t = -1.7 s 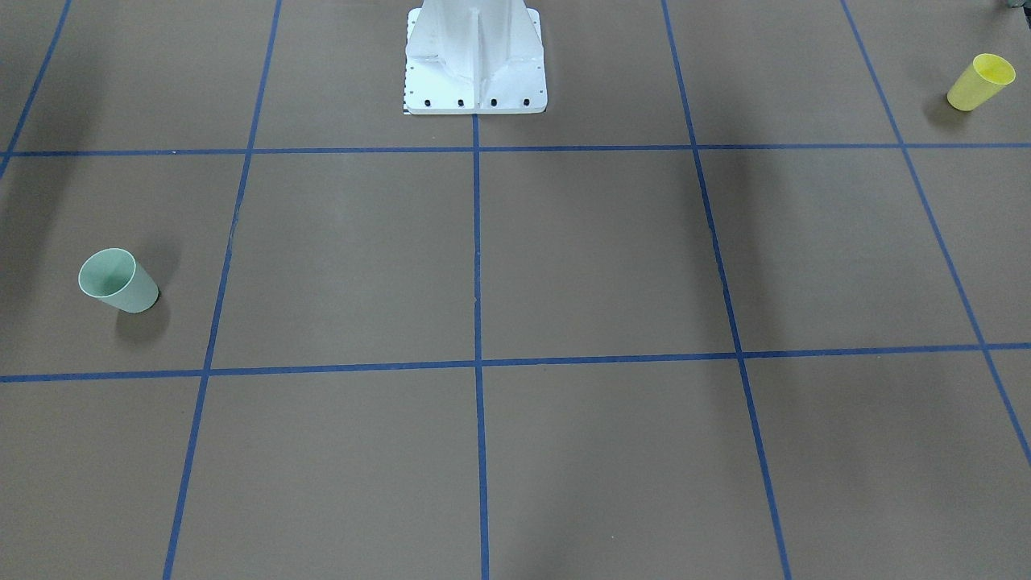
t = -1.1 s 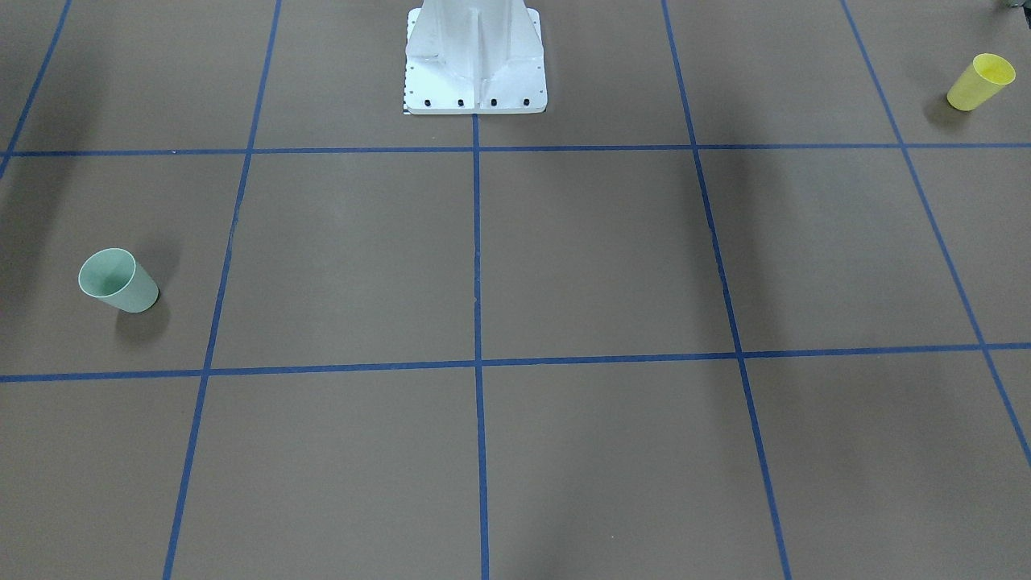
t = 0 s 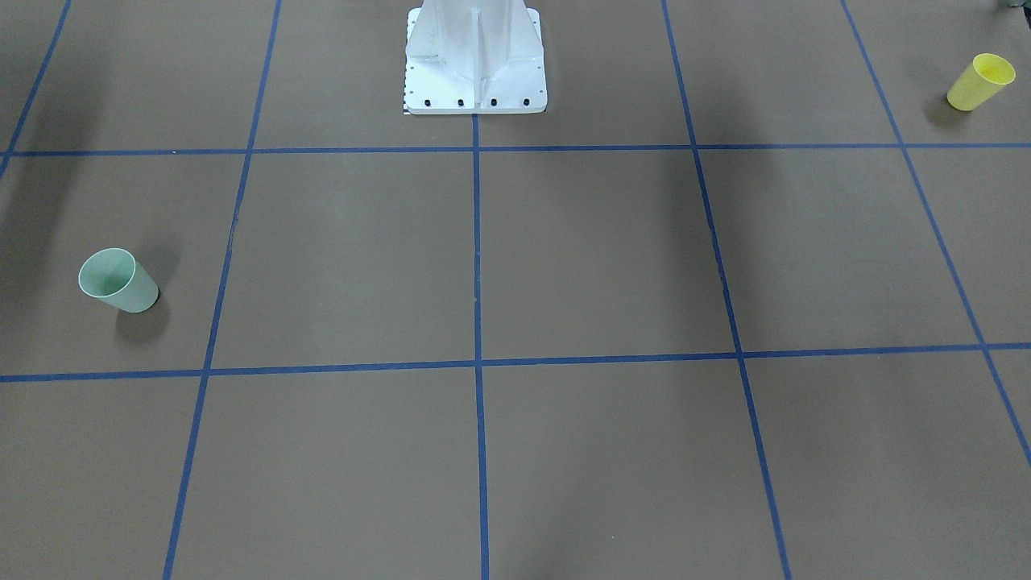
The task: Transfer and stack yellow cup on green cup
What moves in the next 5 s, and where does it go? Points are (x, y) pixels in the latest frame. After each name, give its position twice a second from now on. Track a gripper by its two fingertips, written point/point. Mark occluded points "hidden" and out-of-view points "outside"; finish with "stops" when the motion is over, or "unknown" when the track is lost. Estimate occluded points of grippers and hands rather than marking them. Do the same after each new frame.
robot's left gripper: outside outside outside (1018, 80)/(996, 128) (990, 54)/(981, 108) (987, 42)/(992, 94) (966, 56)/(983, 102) (936, 57)/(959, 97) (941, 68)/(964, 106) (957, 71)/(981, 109) (976, 68)/(1000, 106)

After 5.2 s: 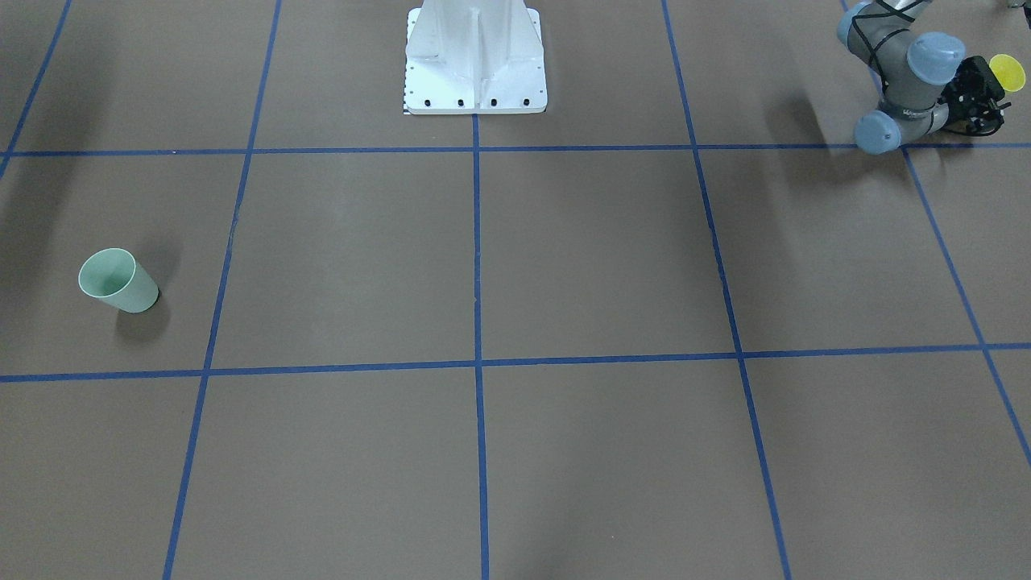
yellow cup: (994, 82) (1001, 84) (1007, 85) hidden hidden hidden hidden hidden hidden (834, 382) (743, 355)
robot's left gripper: (979, 68)/(1003, 105) (986, 68)/(1009, 104) (999, 71)/(1016, 100) outside outside outside outside outside (1008, 381)/(955, 406) (849, 391)/(790, 387) (761, 371)/(706, 352)

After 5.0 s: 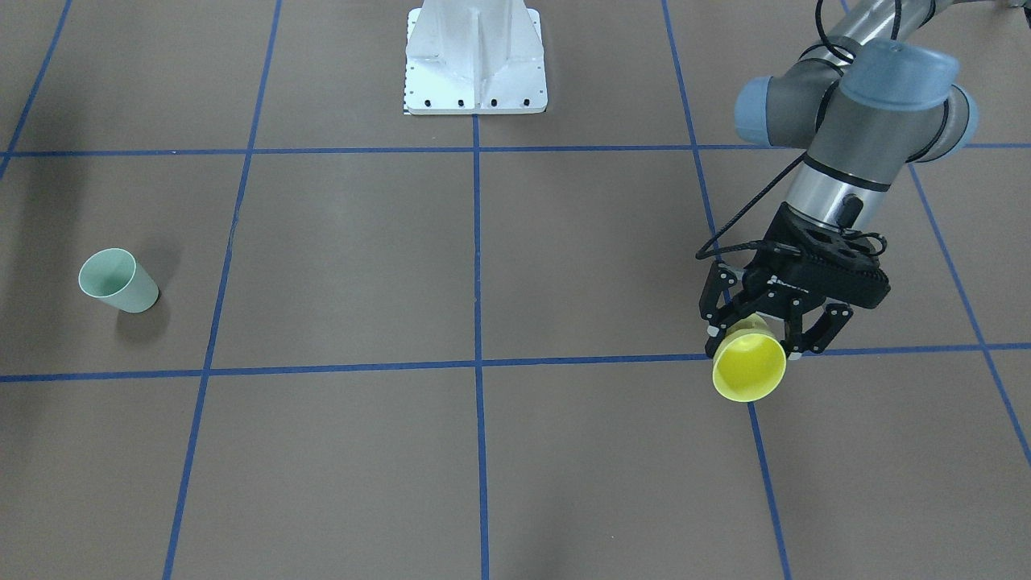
yellow cup: (749, 358) (685, 328) (620, 299) (576, 269) (551, 237) (526, 205) (517, 195) (513, 191) (505, 188) (496, 186) (488, 184)
robot's left gripper: (768, 373)/(713, 356) (676, 346)/(630, 319) (616, 321)/(578, 288) (580, 297)/(546, 260) (542, 256)/(516, 215) (527, 232)/(506, 188) (515, 218)/(497, 174) (515, 220)/(496, 175) (513, 220)/(495, 176) (504, 215)/(486, 170) (490, 213)/(472, 168)
robot's right gripper: outside (5, 290)/outside (188, 313)/(124, 336) (302, 302)/(244, 324) (403, 265)/(349, 288) (463, 224)/(411, 250) (479, 209)/(430, 233) (485, 198)/(439, 221) (485, 191)/(440, 214) (484, 192)/(444, 212) (480, 192)/(451, 207)

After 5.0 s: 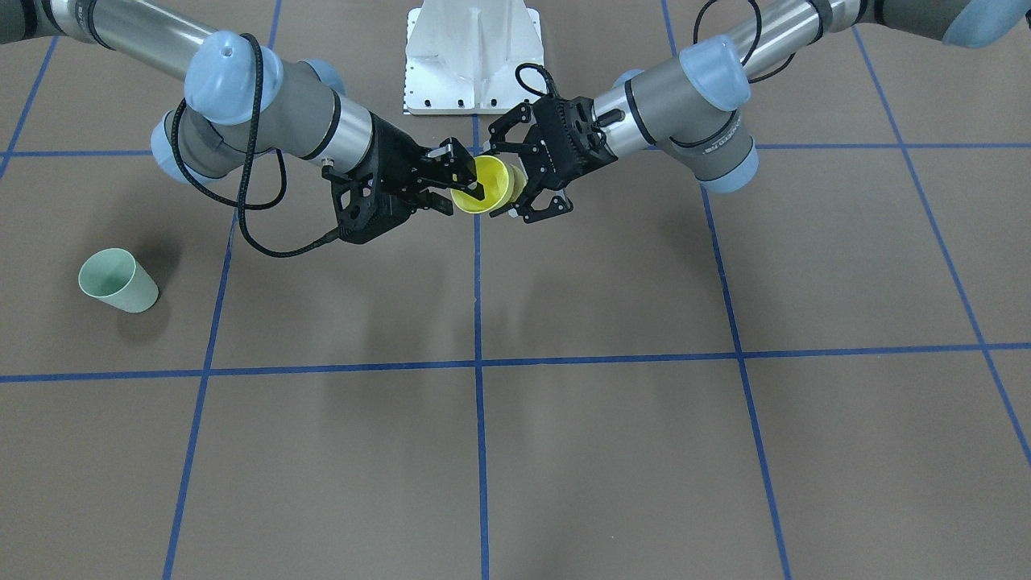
yellow cup: (488, 184) (487, 184) (486, 184) (483, 184) (476, 184) (464, 187) (367, 251) (271, 311) (191, 322) (128, 290) (71, 261)
robot's left gripper: (490, 213)/(473, 168) (489, 217)/(472, 172) (487, 215)/(470, 170) (486, 212)/(470, 167) (495, 218)/(472, 159) (494, 213)/(468, 152) (494, 210)/(468, 149) (505, 222)/(476, 164) (545, 263)/(506, 209) (605, 306)/(555, 259) (672, 338)/(614, 298)
robot's right gripper: (481, 192)/(451, 208) (473, 195)/(457, 203) (467, 197)/(458, 201) (456, 197)/(454, 198) (450, 193)/(447, 195) (442, 197)/(440, 198) (372, 251)/(370, 252) (244, 316)/(242, 317) (153, 342)/(150, 342) (71, 305)/(68, 305) (36, 268)/(33, 268)

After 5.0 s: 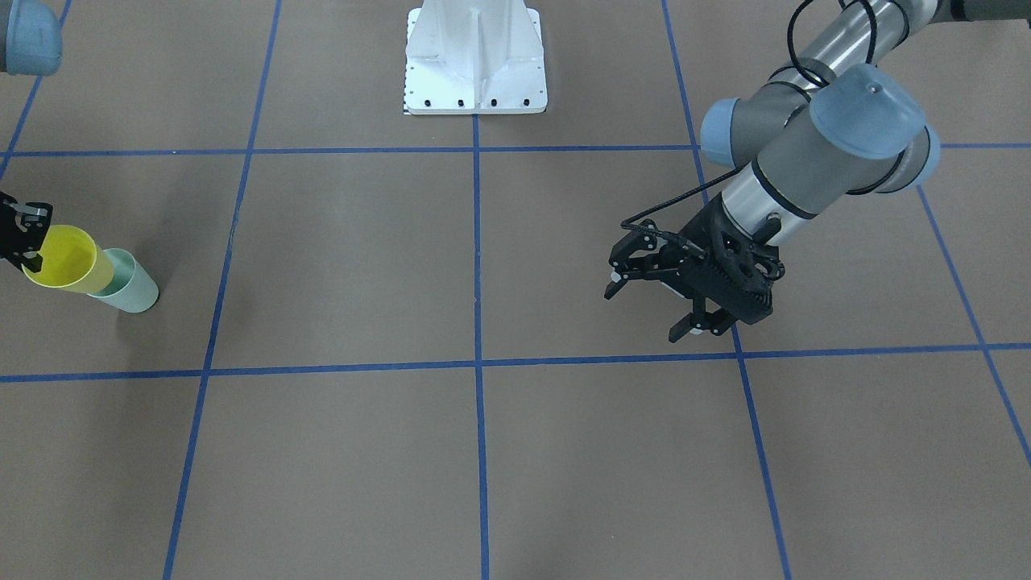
yellow cup: (71, 261) (70, 261) (69, 261) (79, 261) (90, 262) (98, 265) (103, 269) stops
robot's left gripper: (666, 335)/(608, 295) (705, 353)/(644, 313) (708, 355)/(647, 314) (711, 355)/(649, 315) (712, 355)/(651, 315) (713, 355)/(652, 316) (717, 357)/(655, 317) (779, 374)/(712, 336) (966, 405)/(880, 366) outside outside
robot's right gripper: (37, 269)/(34, 270) (34, 262)/(30, 263) (35, 269)/(32, 269) (48, 269)/(44, 270) (57, 269)/(53, 269) (65, 269)/(61, 270) (78, 267)/(43, 273) (35, 267)/outside outside outside outside

